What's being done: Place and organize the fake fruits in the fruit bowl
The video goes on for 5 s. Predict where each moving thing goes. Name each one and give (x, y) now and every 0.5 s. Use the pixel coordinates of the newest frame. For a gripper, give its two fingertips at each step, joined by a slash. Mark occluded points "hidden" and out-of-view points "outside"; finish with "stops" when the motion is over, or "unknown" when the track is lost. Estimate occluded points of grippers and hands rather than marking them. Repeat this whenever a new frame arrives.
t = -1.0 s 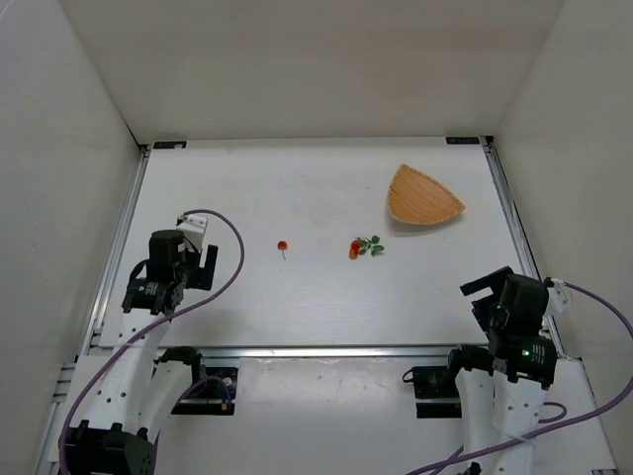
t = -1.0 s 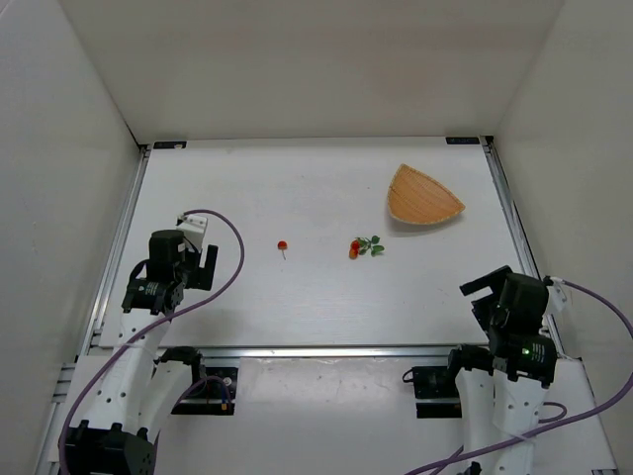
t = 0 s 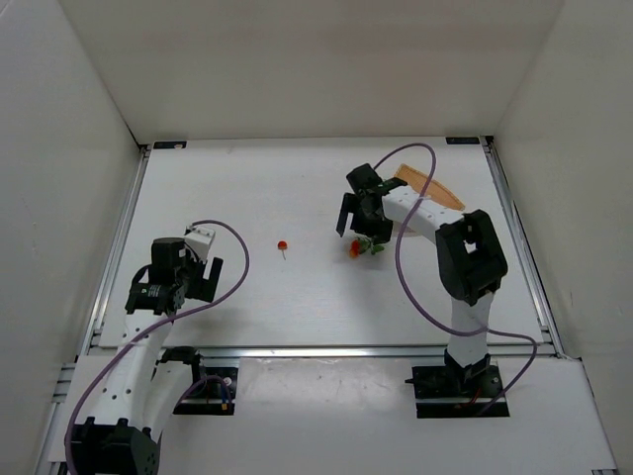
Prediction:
red cherry with stem: (282, 246) (282, 246) (282, 246) (282, 246) hidden (284, 241) (301, 214) (332, 199) hidden hidden (417, 197)
berry cluster with green leaves: (365, 247) (361, 249) (360, 231) (410, 192) (427, 200) stops
robot's left gripper: (177, 275)/(210, 285) (177, 275)/(210, 285) (197, 235)/(225, 254) (260, 227)/(281, 246) (272, 239)/(289, 253) (281, 240)/(287, 245) (302, 209)/(308, 214) (341, 182)/(348, 188) (398, 189)/(404, 195) (404, 184)/(420, 208) (295, 131)/(322, 154)
robot's right gripper: (343, 235)/(373, 242) (354, 243)/(359, 245) (360, 221)/(360, 221) (411, 186)/(412, 187) (407, 186)/(427, 197) (414, 189)/(435, 201) (446, 208)/(465, 229) (433, 210)/(447, 229) (442, 205)/(458, 225) (459, 200)/(477, 222) (479, 190)/(504, 218)

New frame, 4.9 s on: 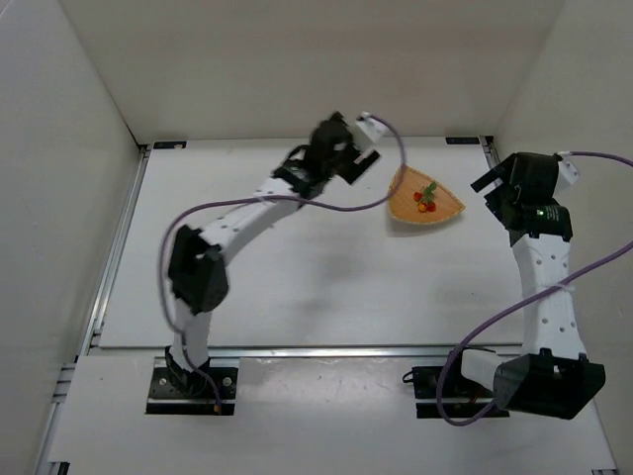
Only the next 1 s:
robot's left gripper: (332, 137)/(356, 161) (145, 250)/(177, 263) (148, 283)/(182, 288)
robot's right gripper: (481, 186)/(506, 214) (464, 223)/(492, 249) (462, 233)/(491, 258)

